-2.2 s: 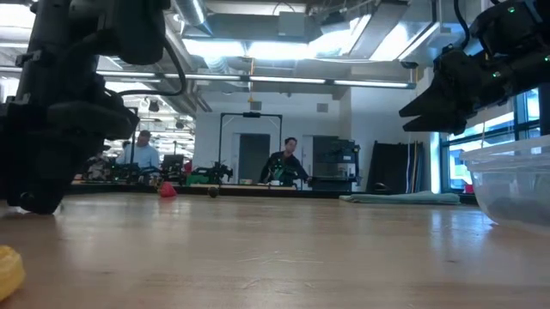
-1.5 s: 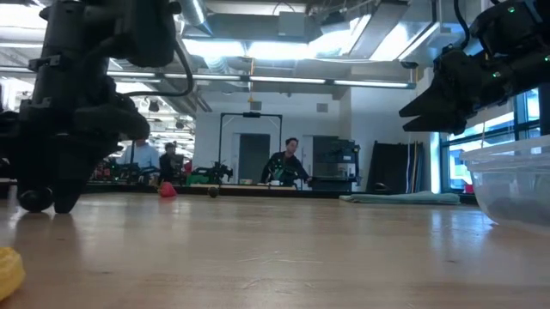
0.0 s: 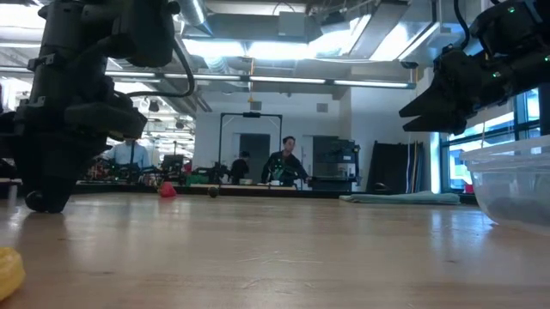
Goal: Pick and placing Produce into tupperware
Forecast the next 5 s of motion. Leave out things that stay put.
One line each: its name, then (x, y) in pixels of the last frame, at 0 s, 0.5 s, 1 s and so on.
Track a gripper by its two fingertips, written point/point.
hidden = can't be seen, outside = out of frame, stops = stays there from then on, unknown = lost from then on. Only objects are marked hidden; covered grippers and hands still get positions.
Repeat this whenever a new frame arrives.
dark round fruit: (39, 200) (83, 175) (287, 65) (394, 15) hidden hidden hidden hidden hidden hidden hidden
robot's left gripper: (43, 210)/(53, 213) (53, 202)/(63, 204) (303, 59)/(310, 44) (431, 44)/(439, 28) (524, 112)/(541, 100) (525, 142)/(548, 130) (498, 112)/(520, 94) (343, 48)/(351, 40) (213, 57)/(218, 54) (180, 78)/(188, 77) (181, 136)/(194, 138)

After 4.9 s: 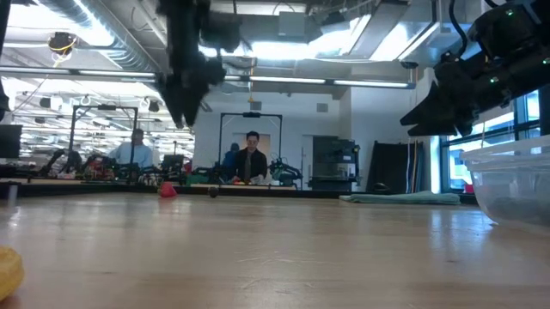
red strawberry: (167, 190) (167, 190) (167, 190) (167, 190) (167, 190) (167, 190) (168, 190) (171, 185) (308, 56) (417, 6) hidden
robot's left gripper: (178, 123)/(189, 125) (161, 166)/(174, 173) (166, 176)/(181, 181) (164, 192)/(178, 198) (159, 196)/(174, 201) (159, 197)/(171, 201) (163, 199)/(170, 201) (174, 190)/(180, 190) (314, 67)/(319, 56) (430, 8)/outside outside

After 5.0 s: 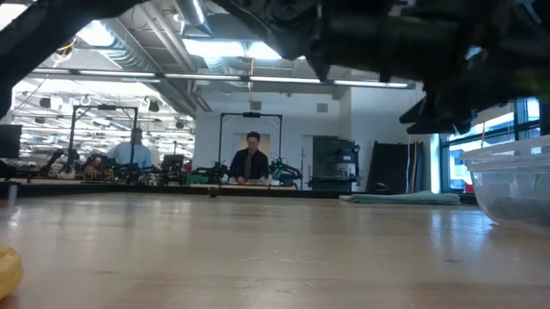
robot's left gripper: outside outside outside (438, 53)/(450, 32) (261, 70)/(268, 68) (239, 102)/(244, 102) (237, 132)/(250, 133) (235, 136)/(252, 138) (205, 161)/(221, 165) (204, 179)/(221, 181) (207, 194)/(224, 196)
robot's right gripper: (399, 121)/(406, 131) (402, 127)/(409, 137) (402, 127)/(409, 137) (404, 130)/(411, 140) (404, 131)/(411, 141) (402, 128)/(410, 138) stops

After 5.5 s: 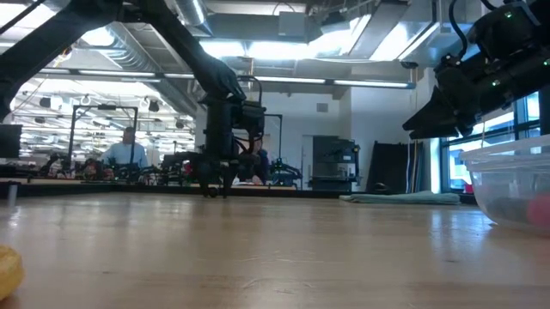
dark brown round fruit: (213, 191) (218, 191) (218, 191) (243, 150) hidden (471, 23) hidden hidden hidden hidden hidden
robot's left gripper: (205, 199)/(223, 201) (210, 200)/(220, 201) (210, 200)/(218, 201) (231, 178)/(238, 176) (318, 41)/(321, 28) (429, 7)/outside outside (546, 146)/outside (548, 141)/outside (526, 53)/(538, 22) outside

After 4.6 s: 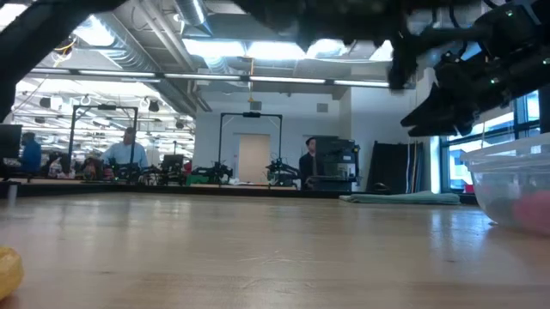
yellow banana: (7, 272) (7, 272) (7, 272) (7, 272) (7, 272) hidden hidden hidden hidden hidden (499, 27)
robot's left gripper: (499, 20)/outside outside outside outside outside outside outside outside (200, 169)/(197, 169) outside outside

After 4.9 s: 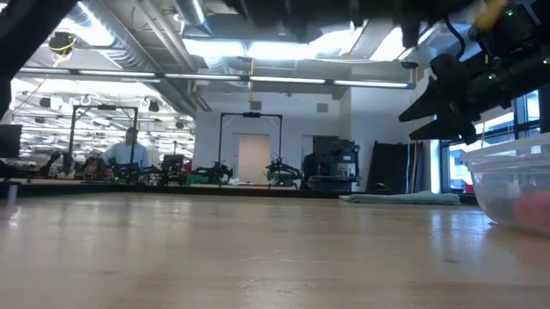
yellow banana: (492, 10) (530, 94) (528, 114) (527, 117) (524, 117) hidden hidden hidden hidden hidden hidden
robot's left gripper: outside outside outside outside outside (536, 88)/outside outside outside outside (133, 44)/(133, 38) (134, 55)/(135, 48)
robot's right gripper: (399, 119)/(408, 137) (399, 120)/(408, 137) (399, 120)/(408, 137) (399, 121)/(408, 137) (400, 121)/(409, 138) (400, 121)/(409, 138) (393, 104)/(401, 121) (390, 23)/(398, 38) (401, 46)/(412, 54) (407, 70)/(418, 81) (427, 57)/(436, 70)

